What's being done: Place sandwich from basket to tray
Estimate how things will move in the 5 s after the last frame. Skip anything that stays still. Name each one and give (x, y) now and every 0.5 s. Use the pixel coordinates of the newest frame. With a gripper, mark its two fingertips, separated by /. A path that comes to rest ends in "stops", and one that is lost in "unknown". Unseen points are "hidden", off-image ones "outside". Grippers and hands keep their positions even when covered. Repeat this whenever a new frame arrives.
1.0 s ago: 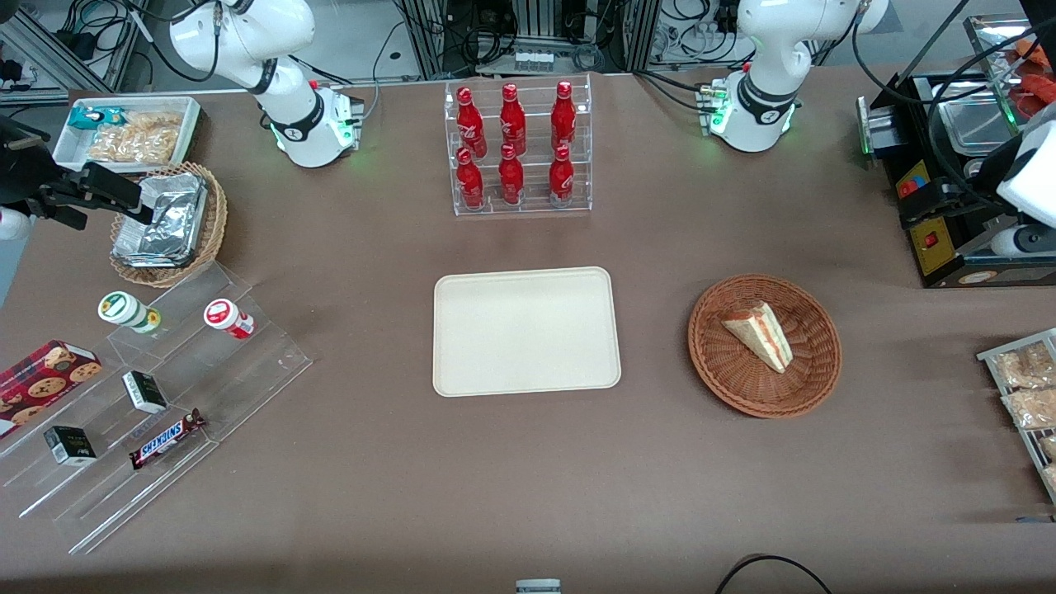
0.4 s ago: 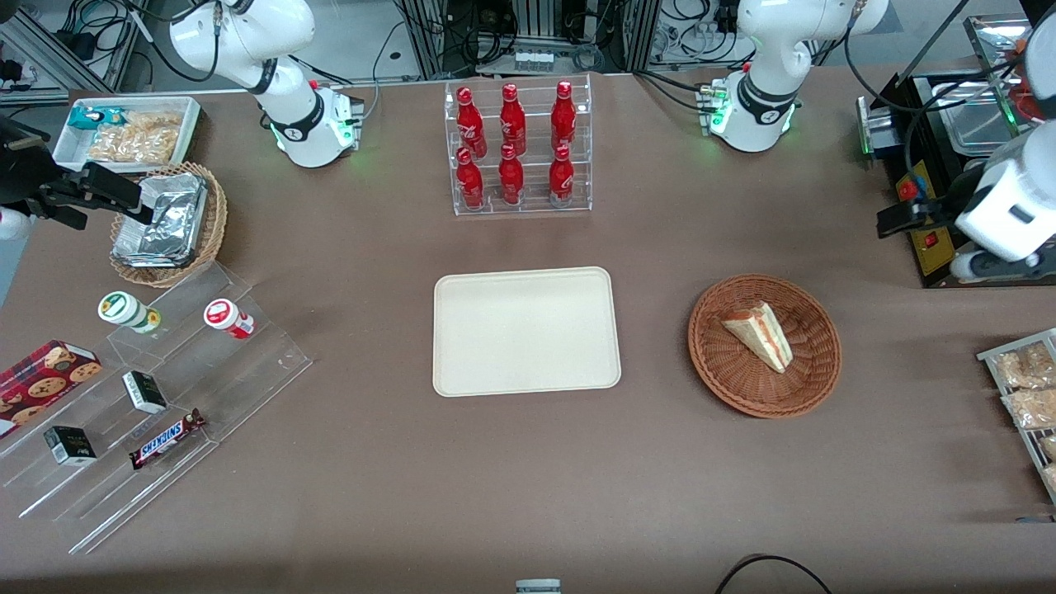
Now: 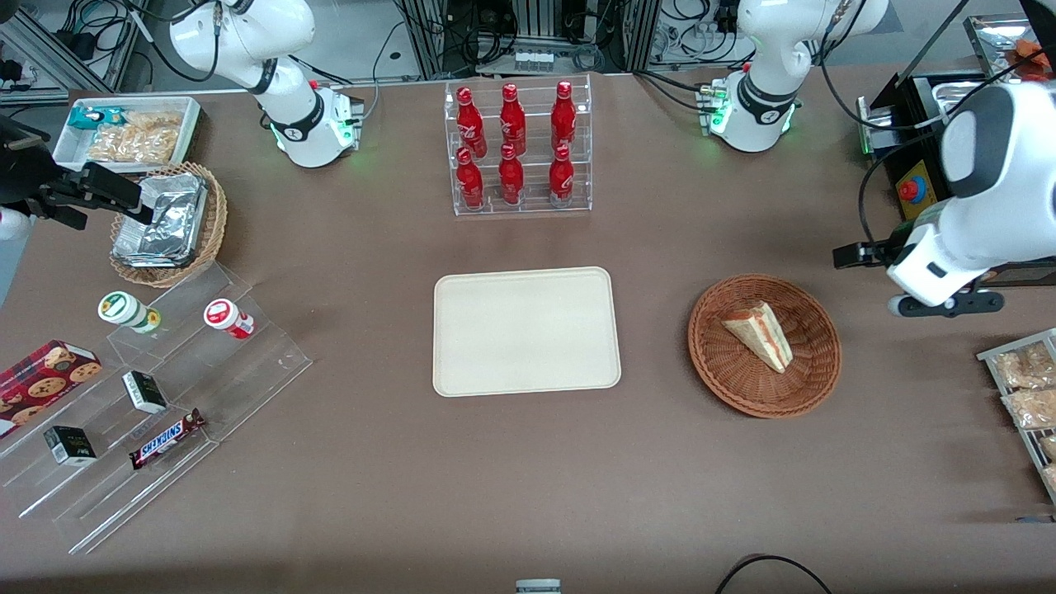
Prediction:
triangular sandwich: (761, 335) (761, 335) (761, 335) (761, 335) (761, 335) (753, 333) (738, 329) (711, 325) (619, 325) (555, 325) (531, 329)
gripper: (841, 261)/(898, 257) (802, 281)/(853, 272) (771, 305)/(812, 281) (757, 322)/(784, 287) (744, 329)/(770, 295) (746, 327)/(762, 306) (758, 299)/(765, 292) (701, 280)/(708, 276) (615, 282)/(622, 280) (547, 287)/(553, 285) (528, 301)/(534, 299)

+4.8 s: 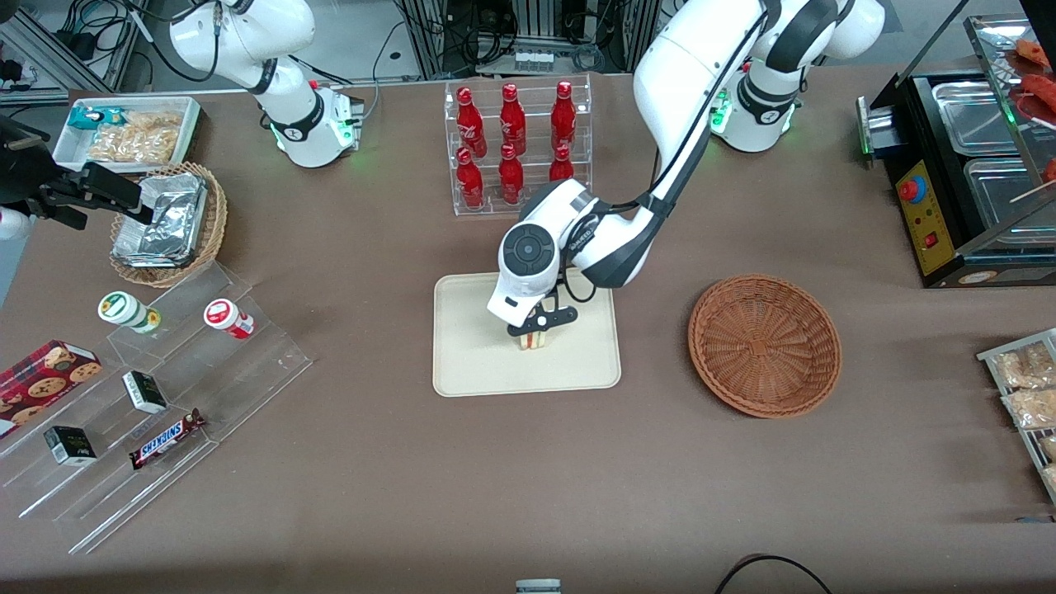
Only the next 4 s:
gripper: (528, 294)/(534, 292) (531, 310)/(537, 308) (520, 308)/(530, 305) (504, 307)/(542, 294) (534, 279)/(580, 263) (614, 294)/(665, 280) (695, 274)/(751, 266) (784, 227)/(845, 225) (862, 187)/(928, 184)

